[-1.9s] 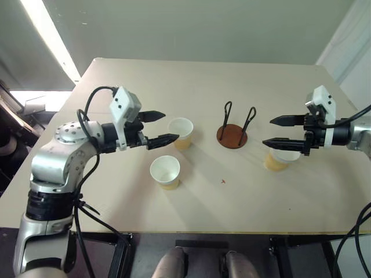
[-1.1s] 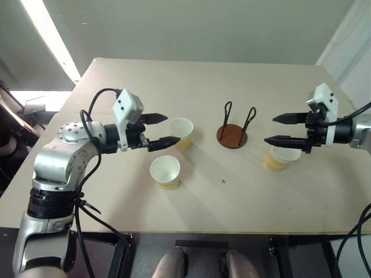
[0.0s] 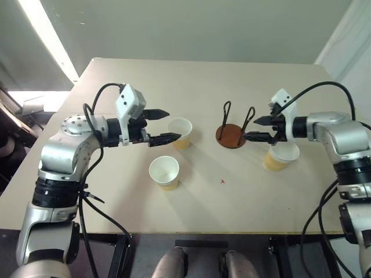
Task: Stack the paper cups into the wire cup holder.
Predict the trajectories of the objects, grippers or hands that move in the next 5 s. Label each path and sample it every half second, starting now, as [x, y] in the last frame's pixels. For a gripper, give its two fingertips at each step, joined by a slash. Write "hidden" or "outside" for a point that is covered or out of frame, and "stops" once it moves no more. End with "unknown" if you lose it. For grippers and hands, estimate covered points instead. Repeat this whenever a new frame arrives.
wire cup holder with wooden base: [234, 129] [234, 129] [232, 128] [229, 159] [229, 170] stops
yellow and white paper cup: [165, 172] [165, 172] [165, 172] [165, 172] [165, 172] [165, 172] [165, 172] [165, 172] [170, 163] [179, 149] [188, 134]
left gripper: [170, 114]/[181, 136] [170, 114]/[181, 136] [173, 126]/[181, 150] [175, 135]/[178, 162] [176, 137]/[178, 164] [175, 141]/[178, 170] [168, 152]/[166, 183] [170, 159]/[165, 190] [175, 155]/[171, 180] [181, 146]/[180, 163] [187, 137]/[189, 146]
right gripper: [253, 122]/[242, 136] [239, 123]/[232, 133] [236, 125]/[234, 129] [234, 156]/[234, 159] [238, 167]/[238, 173] [255, 163]/[257, 185] [267, 140]/[266, 165] [268, 133]/[267, 159] [268, 132]/[267, 158] [269, 127]/[268, 153] [270, 122]/[269, 148]

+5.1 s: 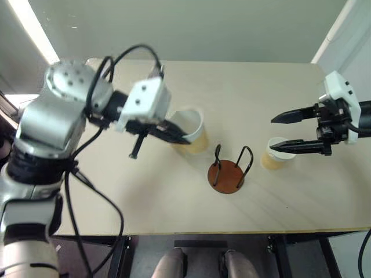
yellow and white paper cup: [190, 131] [223, 130] [233, 149] [232, 165] stops
yellow and white paper cup: [282, 155] [282, 155] [282, 155] [282, 155] [282, 155] [282, 155] [277, 152] [265, 120] [245, 137] [240, 148] [234, 160]
left gripper: [188, 135]/[191, 143] [220, 132]/[222, 141] [230, 150]/[231, 159] [250, 126]/[235, 158] [195, 123]/[193, 152] [184, 120]/[187, 151] [181, 121]/[184, 151] [179, 130]/[179, 159] [183, 131]/[183, 160] [184, 131]/[185, 160] [183, 122]/[186, 152]
right gripper: [271, 121]/[270, 147] [283, 125]/[279, 150] [289, 128]/[284, 153] [284, 130]/[279, 156] [279, 140]/[278, 164] [283, 146]/[282, 167] [278, 153]/[274, 160] [271, 124]/[265, 135] [249, 143]/[246, 152] [243, 151]/[246, 161] [239, 118]/[242, 145]

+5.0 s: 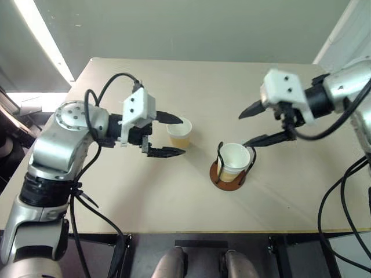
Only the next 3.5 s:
yellow and white paper cup: [180, 133] [180, 133] [181, 132] [183, 130] [195, 119] [235, 115] [238, 141] [238, 157]
left gripper: [183, 122]/[186, 152] [179, 122]/[179, 148] [180, 127]/[180, 147] [185, 136]/[187, 141] [196, 125]/[198, 130] [234, 120]/[235, 128] [237, 144]/[237, 151] [247, 149]/[238, 166]
right gripper: [239, 118]/[242, 145] [247, 121]/[247, 145] [248, 119]/[247, 144] [248, 112]/[248, 136] [264, 120]/[267, 145] [277, 127]/[279, 152] [280, 127]/[281, 152] [281, 127]/[282, 152]

